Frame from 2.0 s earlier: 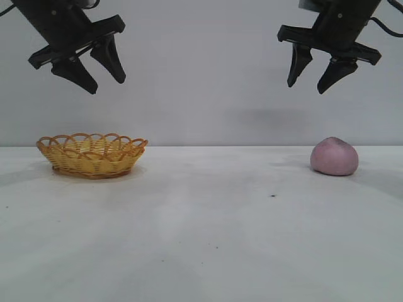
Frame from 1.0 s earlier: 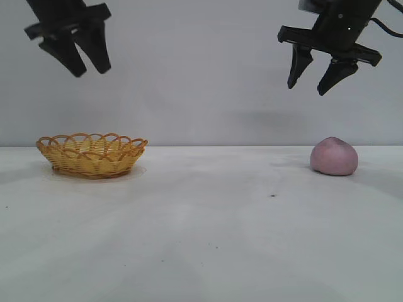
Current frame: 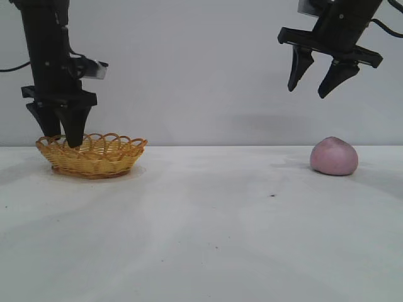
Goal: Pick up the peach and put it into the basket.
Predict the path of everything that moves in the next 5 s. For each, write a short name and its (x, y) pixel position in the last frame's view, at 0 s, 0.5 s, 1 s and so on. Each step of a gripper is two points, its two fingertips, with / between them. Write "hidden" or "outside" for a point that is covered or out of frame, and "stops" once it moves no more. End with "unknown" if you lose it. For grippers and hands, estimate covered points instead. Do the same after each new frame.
yellow wicker basket: (92, 156) (97, 152) (118, 146) (160, 126) (194, 154) (202, 156) (211, 164) stops
left gripper: (54, 142)/(74, 147) (64, 143)/(69, 146) (75, 132)/(81, 134) (109, 115)/(115, 114) (136, 145)/(144, 142) (142, 156)/(152, 152) (141, 162)/(161, 155) (124, 128)/(163, 123) (76, 85)/(113, 87) outside outside

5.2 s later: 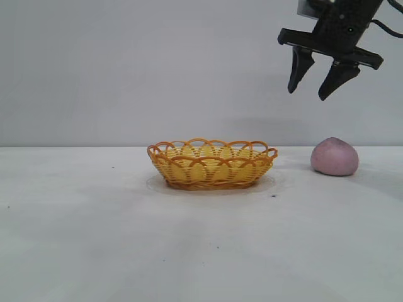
pink peach: (334, 157) (334, 157) (334, 157) (334, 157) (334, 157) (334, 157) (334, 157) (334, 157) (331, 150) (308, 118) (250, 101)
right gripper: (290, 93)/(322, 100) (290, 93)/(322, 100) (290, 92)/(322, 99) (290, 92)/(321, 99) (293, 94)/(325, 100) (307, 100)/(339, 103) (325, 111)/(358, 112) (327, 136)/(351, 136) (326, 142)/(342, 140) (305, 108)/(319, 105) (248, 91)/(262, 87)

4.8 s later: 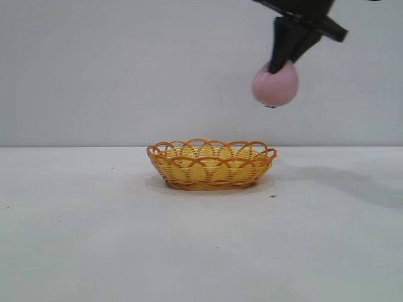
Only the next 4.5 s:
pink peach: (275, 84) (213, 128) (212, 143) (216, 153) stops
right gripper: (272, 73)/(287, 69) (211, 118)/(225, 114) (209, 129)/(225, 125) (221, 108)/(245, 107) outside outside outside outside outside outside

